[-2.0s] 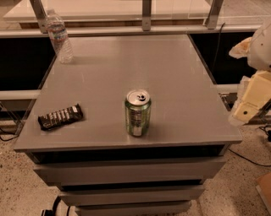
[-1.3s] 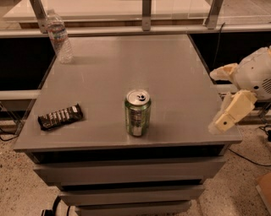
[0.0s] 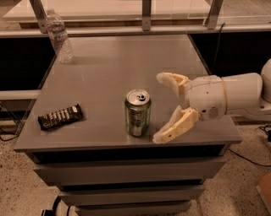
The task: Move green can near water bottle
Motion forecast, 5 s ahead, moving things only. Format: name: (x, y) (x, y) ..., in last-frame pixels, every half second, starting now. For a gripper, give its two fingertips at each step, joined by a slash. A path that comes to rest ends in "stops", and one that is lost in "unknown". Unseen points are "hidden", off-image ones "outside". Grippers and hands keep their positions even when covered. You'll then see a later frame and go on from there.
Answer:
green soda can: (138, 113) (138, 113) (138, 113) (137, 112) (138, 105) (138, 88) (123, 61) (92, 51) (85, 45) (92, 41) (97, 36)
white robot gripper with yellow fingers: (155, 140)/(158, 77) (144, 142)/(148, 80) (135, 146)/(139, 85) (125, 137)/(131, 96) (124, 123)/(132, 93) (123, 104)/(131, 77) (109, 77)/(117, 51) (80, 66)/(88, 42) (73, 61)/(82, 37) (82, 55)/(89, 33) (87, 48)/(94, 28)

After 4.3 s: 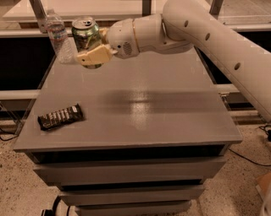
green soda can: (88, 43) (97, 37) (99, 32) (93, 33) (91, 37) (84, 43) (80, 45) (77, 45) (78, 47) (79, 51) (80, 52)
white robot gripper with yellow fingers: (77, 59)/(85, 35) (87, 50)/(94, 30) (88, 44)/(95, 26) (83, 44)/(90, 27) (81, 47)/(88, 31) (74, 53)/(81, 38) (69, 54)/(77, 40) (66, 55)/(74, 40) (68, 56)/(75, 41) (68, 60)/(76, 46) (65, 65)/(81, 43)

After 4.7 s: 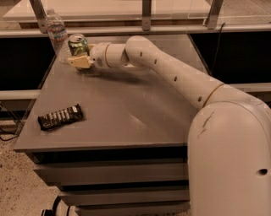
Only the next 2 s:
white robot gripper with yellow fingers: (69, 61)/(77, 47) (64, 67)/(84, 41) (68, 68)/(93, 37) (79, 70)/(105, 36) (96, 76)/(121, 40)

